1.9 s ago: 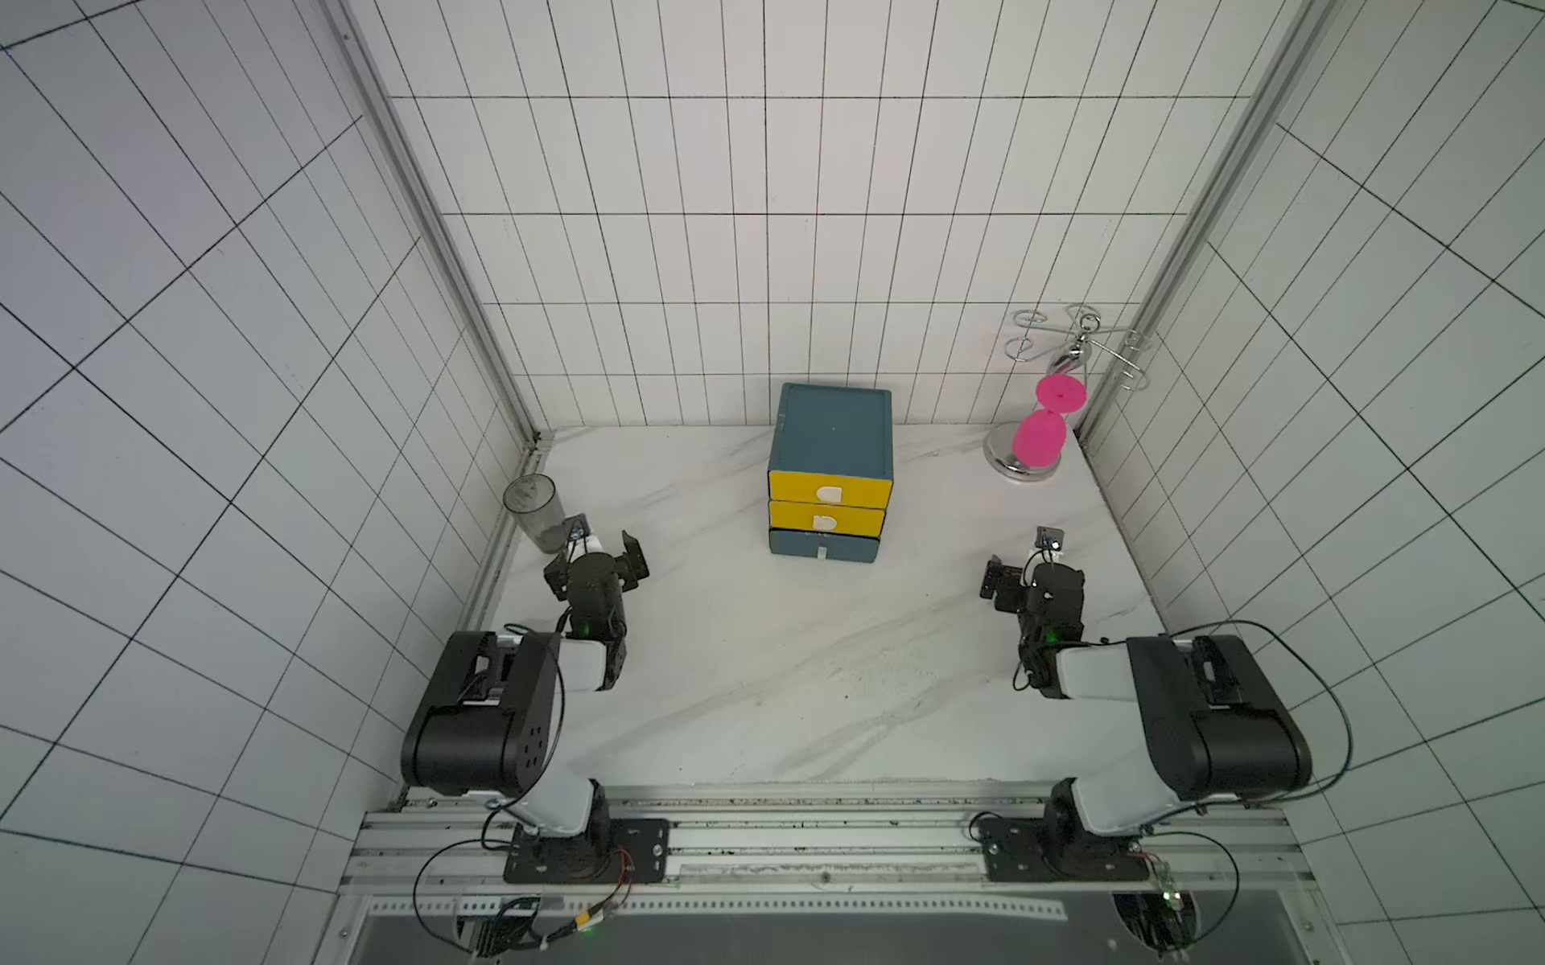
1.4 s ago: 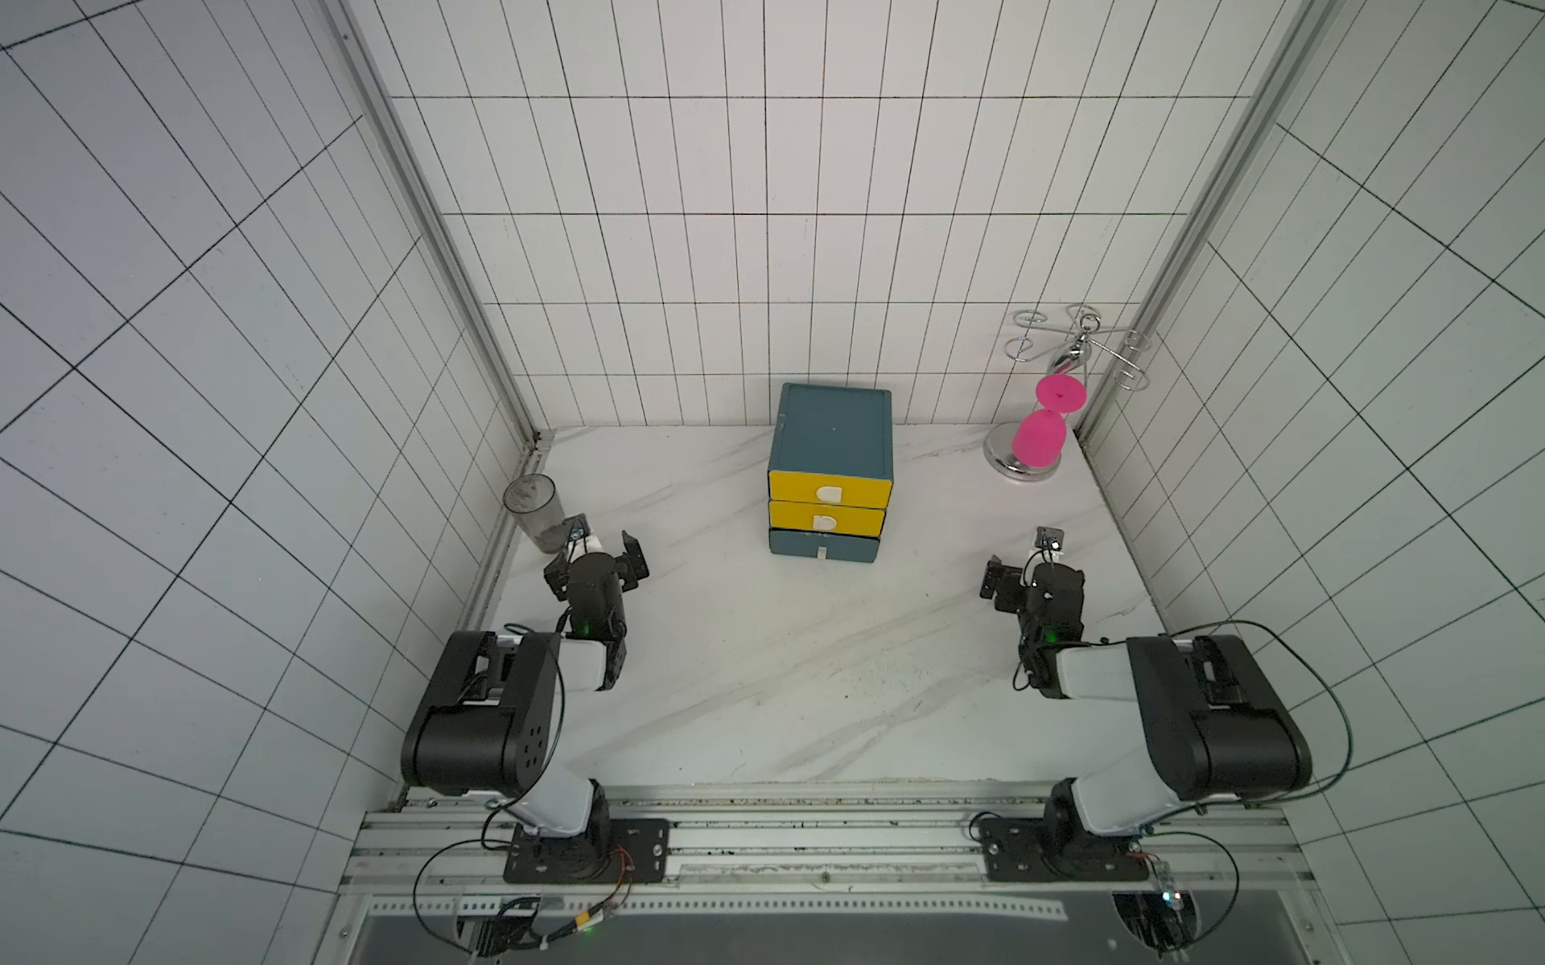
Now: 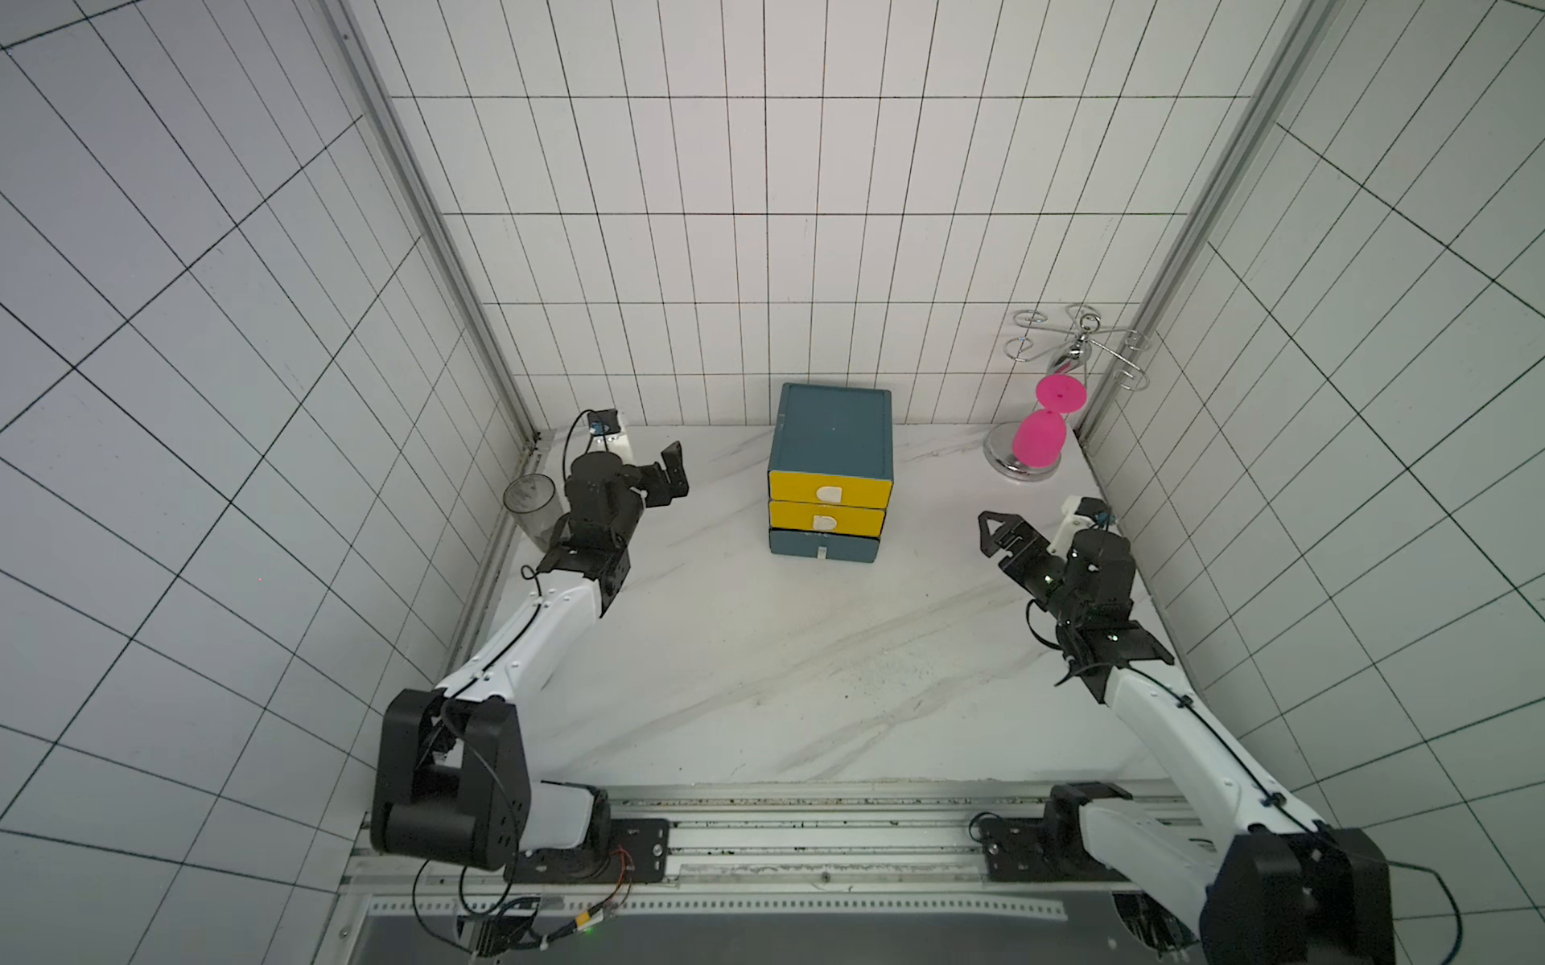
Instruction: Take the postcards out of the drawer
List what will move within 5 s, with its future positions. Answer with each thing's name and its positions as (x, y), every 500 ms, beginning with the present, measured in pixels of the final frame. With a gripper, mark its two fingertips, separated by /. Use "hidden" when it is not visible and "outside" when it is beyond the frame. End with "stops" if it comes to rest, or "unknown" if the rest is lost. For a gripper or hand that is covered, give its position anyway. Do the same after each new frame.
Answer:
yellow drawer with white handle: (830, 456) (830, 456) (830, 456) (829, 455) (828, 454) (828, 454) (828, 454) (828, 455) (825, 479) (821, 500) (819, 512)
robot's left gripper: (620, 455)/(678, 447) (709, 411)/(764, 415) (737, 410)/(790, 422) (745, 422)/(797, 437) stops
robot's right gripper: (980, 515)/(1016, 545) (887, 530)/(906, 569) (866, 516)/(875, 552) (852, 497)/(858, 528) (837, 486)/(841, 515) (830, 478)/(833, 506) (826, 482)/(827, 500) (826, 484)/(826, 499) (822, 514)/(822, 527) (816, 538)/(816, 551) (813, 553)/(814, 566)

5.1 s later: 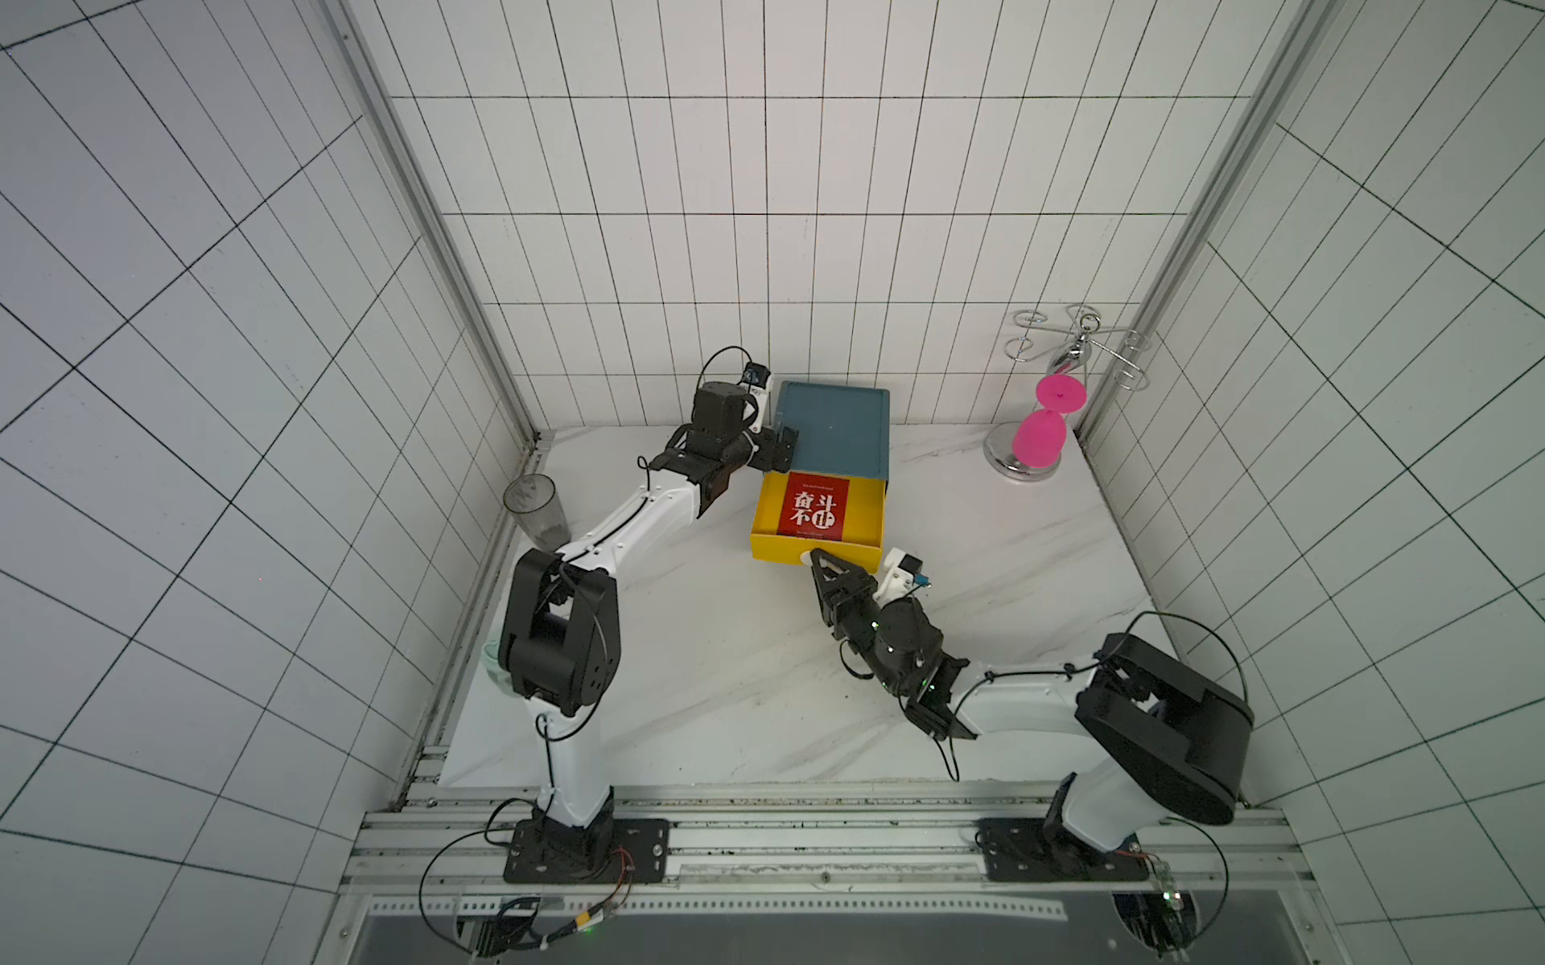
robot's left gripper: (743, 419)/(795, 435) (743, 419)/(794, 435) (742, 419)/(794, 434) (742, 419)/(794, 434) (738, 419)/(790, 434) (708, 380)/(767, 388) (683, 474)/(738, 477) (695, 497)/(746, 502) (703, 500)/(752, 507) stops
robot's right gripper: (813, 554)/(814, 567) (813, 558)/(813, 571) (812, 564)/(813, 577) (815, 568)/(816, 582) (819, 567)/(821, 590) (847, 585)/(861, 612) (860, 556)/(900, 572) (830, 520)/(881, 528) (805, 516)/(861, 526) (803, 509)/(859, 521) (799, 500)/(851, 514)

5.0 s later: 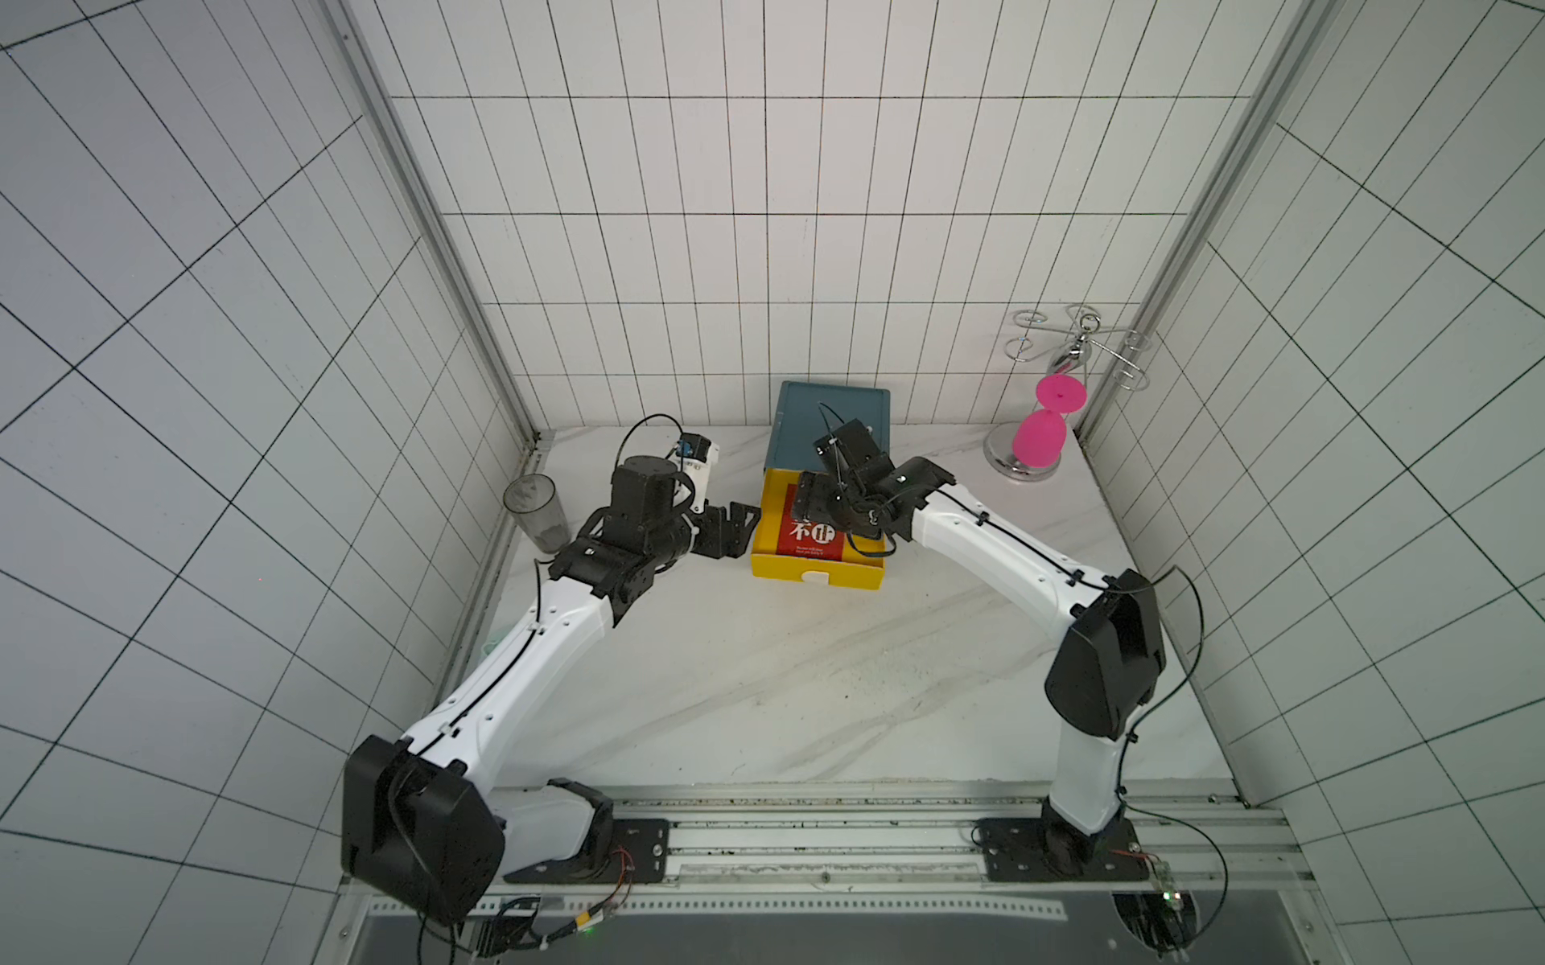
red postcard: (814, 524) (814, 524) (814, 524) (807, 524) (802, 524) (800, 524) (798, 524) (791, 523) stops
robot's right gripper: (799, 500)/(851, 514) (795, 488)/(844, 504) (805, 497)/(855, 513) (792, 488)/(839, 505) (789, 484)/(832, 503) (791, 483)/(829, 502) (793, 482)/(828, 500) (789, 483)/(823, 501) (788, 479)/(818, 496) stops

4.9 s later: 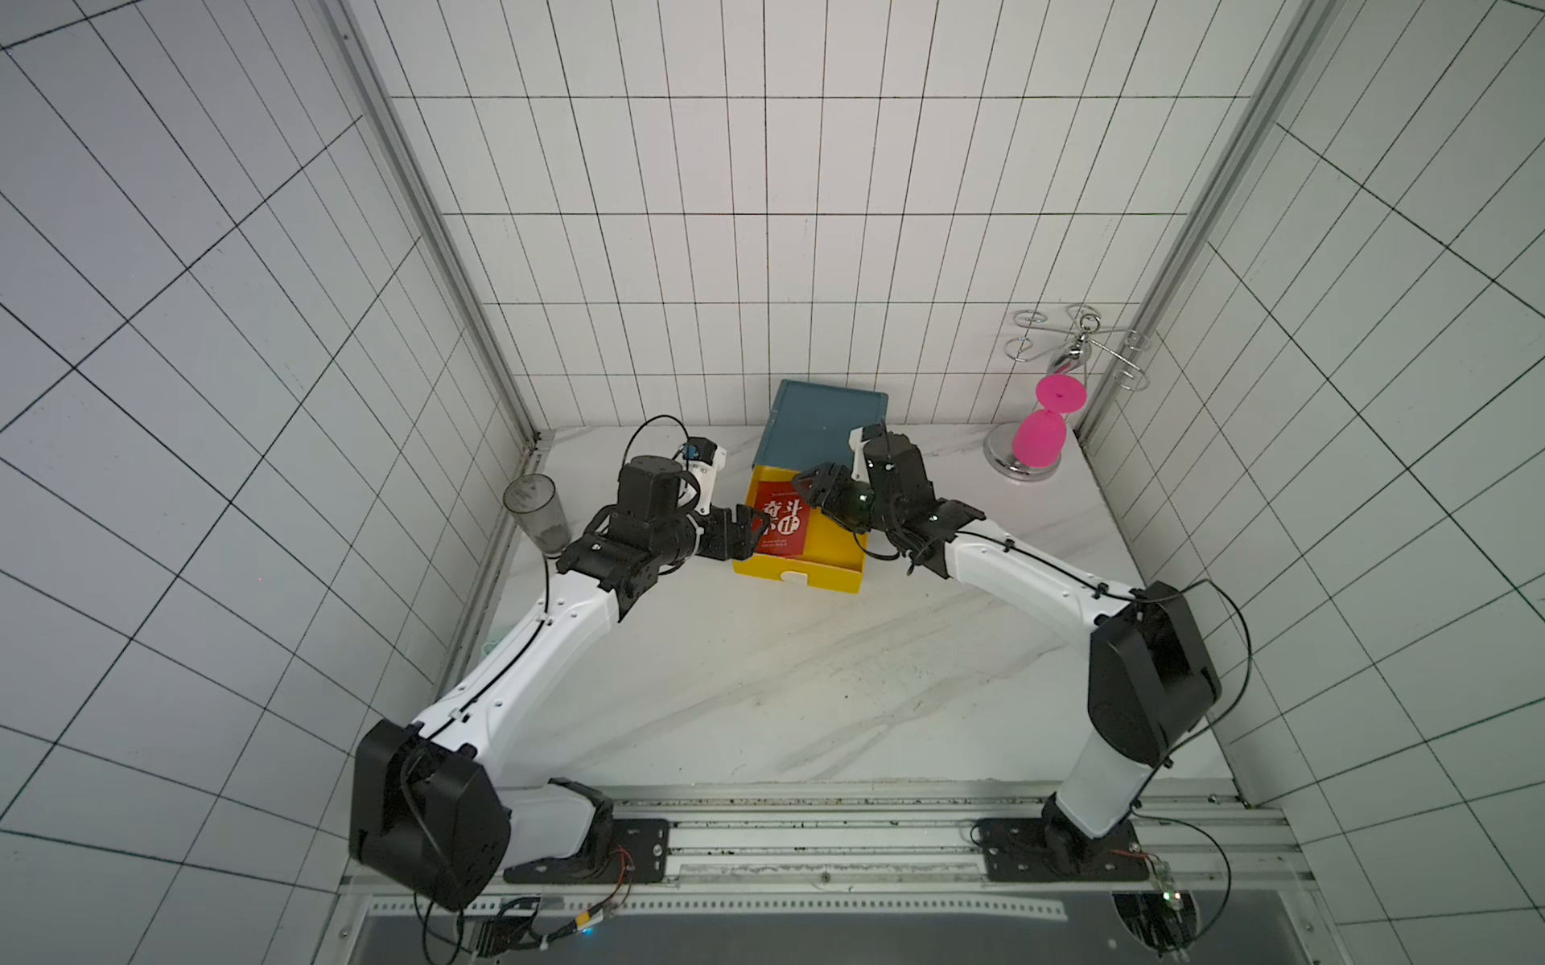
red postcard: (782, 519) (780, 516) (781, 521) (784, 522) (790, 521) (813, 513) (848, 509) (840, 588) (829, 595) (818, 602) (789, 622)
robot's left gripper: (722, 513)/(768, 520) (725, 514)/(770, 520) (725, 511)/(771, 518) (726, 512)/(772, 519) (724, 508)/(771, 515) (707, 501)/(756, 506) (703, 506)/(738, 511) (756, 572)/(771, 576) (770, 563)/(777, 563) (775, 559)/(778, 558) (774, 572)/(774, 572)
robot's right gripper: (792, 480)/(813, 495) (798, 481)/(810, 491) (792, 484)/(809, 499) (795, 498)/(803, 505) (805, 500)/(807, 501) (819, 493)/(820, 494) (868, 479)/(869, 480) (842, 555)/(843, 556) (822, 563)/(823, 563) (820, 569)/(821, 570) (819, 576)/(827, 581)

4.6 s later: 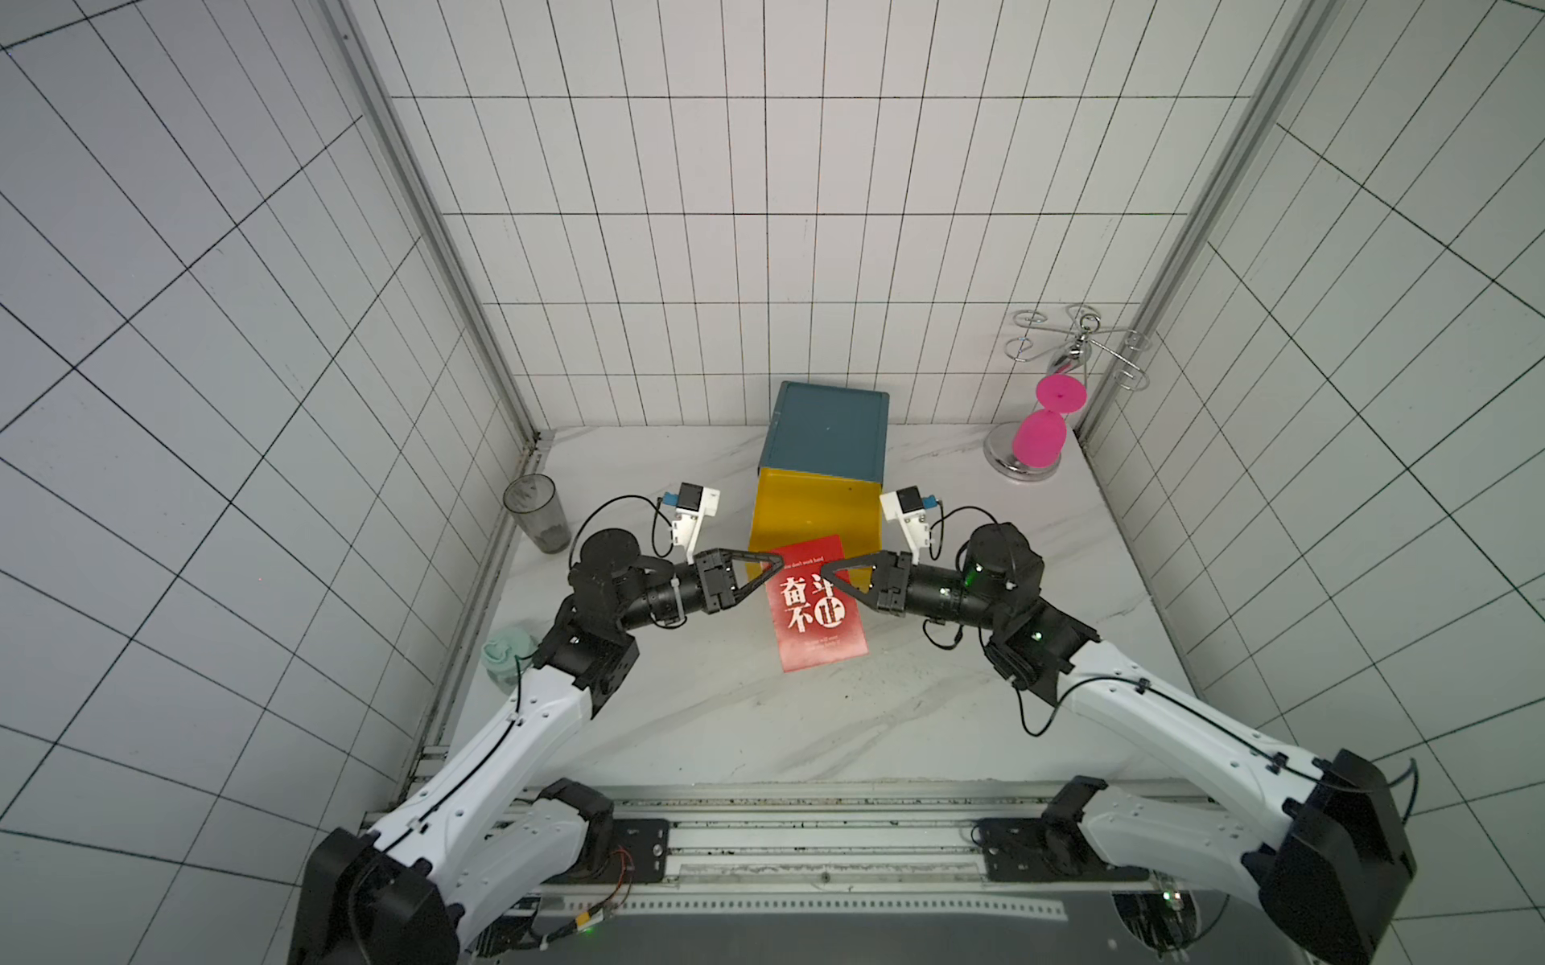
red postcard: (816, 603) (782, 627) (749, 651) (722, 671) stops
robot's left gripper: (778, 561)/(781, 560) (757, 566)/(758, 566) (680, 577)/(681, 577) (711, 633)/(712, 632) (711, 633)/(712, 632) (706, 634)/(712, 633) (695, 634)/(709, 631) (693, 632)/(713, 627) (696, 590)/(719, 586) (713, 592)/(740, 591) (729, 594)/(758, 595)
robot's right gripper: (820, 570)/(821, 571) (825, 579)/(839, 586) (907, 547)/(931, 556) (928, 553)/(954, 566) (932, 565)/(958, 578) (936, 569)/(964, 581) (941, 574)/(969, 586) (944, 577)/(973, 589) (940, 594)/(979, 606) (918, 507)/(957, 522) (895, 471)/(933, 486)

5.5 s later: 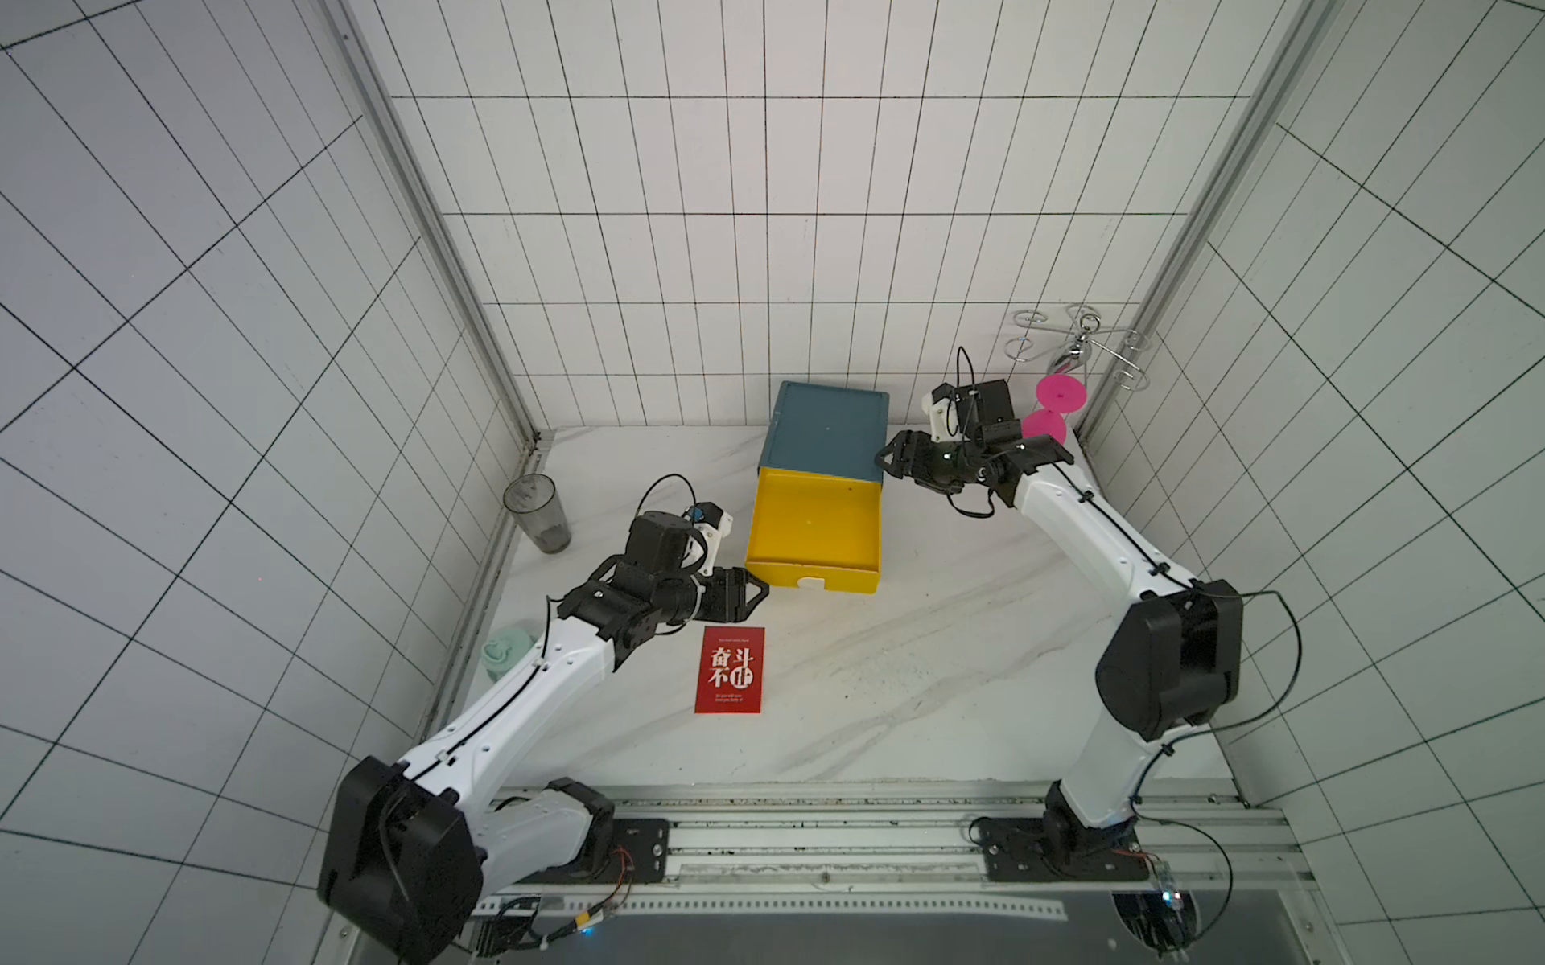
yellow drawer with white handle: (816, 528) (816, 521) (816, 504) (821, 473) (823, 454) stops
robot's left gripper: (737, 589)/(767, 590) (740, 563)/(774, 564) (743, 540)/(781, 541) (749, 511)/(792, 509) (750, 502)/(794, 496) (743, 523)/(787, 507) (789, 562)/(812, 528) (803, 551)/(817, 517) (813, 535)/(822, 509) stops

